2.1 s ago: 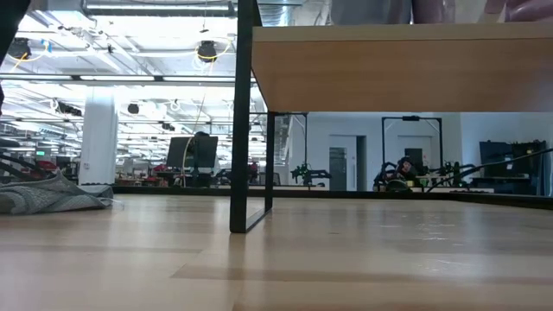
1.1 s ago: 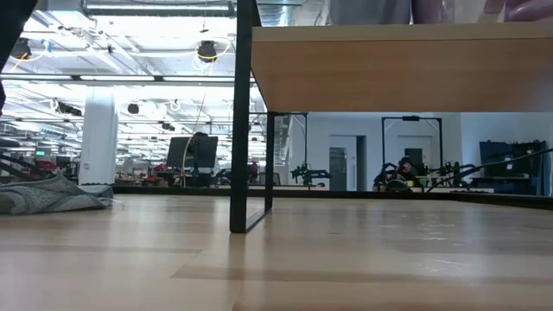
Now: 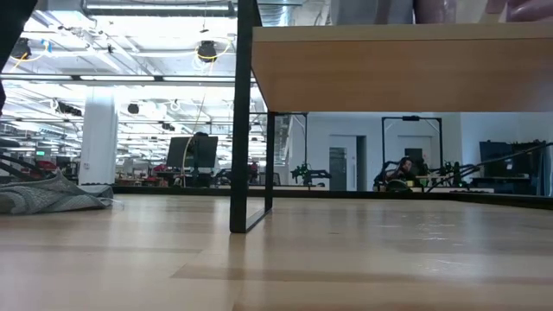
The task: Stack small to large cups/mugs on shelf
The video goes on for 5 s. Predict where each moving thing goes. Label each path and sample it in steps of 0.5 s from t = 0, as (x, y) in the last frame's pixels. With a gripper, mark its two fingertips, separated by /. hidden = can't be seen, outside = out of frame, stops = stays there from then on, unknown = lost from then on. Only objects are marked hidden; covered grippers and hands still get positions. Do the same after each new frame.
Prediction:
robot's right gripper: (467, 40)/(467, 53) outside/(545, 16) outside/(551, 21) outside outside outside outside/(547, 17) (512, 41)/(504, 57) outside/(547, 28) outside/(551, 27) outside

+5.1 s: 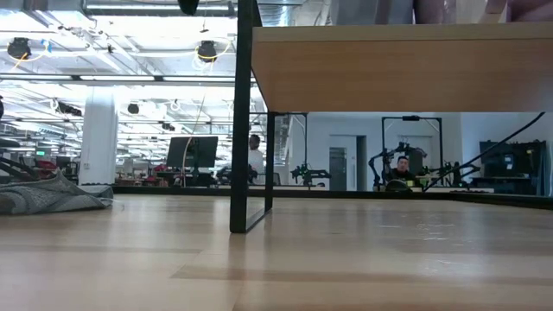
robot's left gripper: outside outside outside (177, 22)/(174, 11) (174, 45)/(173, 35) (174, 42)/(172, 31) (176, 32)/(175, 21) (176, 33)/(174, 22) (176, 32)/(174, 23) (175, 39)/(173, 30) (146, 26)/(146, 17)
robot's right gripper: outside outside outside outside outside outside outside outside outside/(417, 3) (404, 31)/(411, 37) (446, 40)/(453, 47)

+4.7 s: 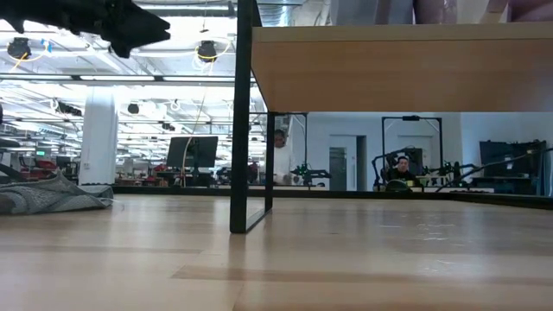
robot's left gripper: (171, 34)/(170, 26) (131, 24)/(131, 15) (138, 48)/(140, 41) (146, 76)/(149, 70) (149, 90)/(153, 84) (150, 94)/(153, 88) stops
robot's right gripper: (424, 45)/(432, 51) (443, 49)/(450, 56) (435, 66)/(442, 72) (432, 80)/(440, 87) (431, 91)/(439, 98) (430, 98)/(437, 105) (429, 107)/(437, 114) stops

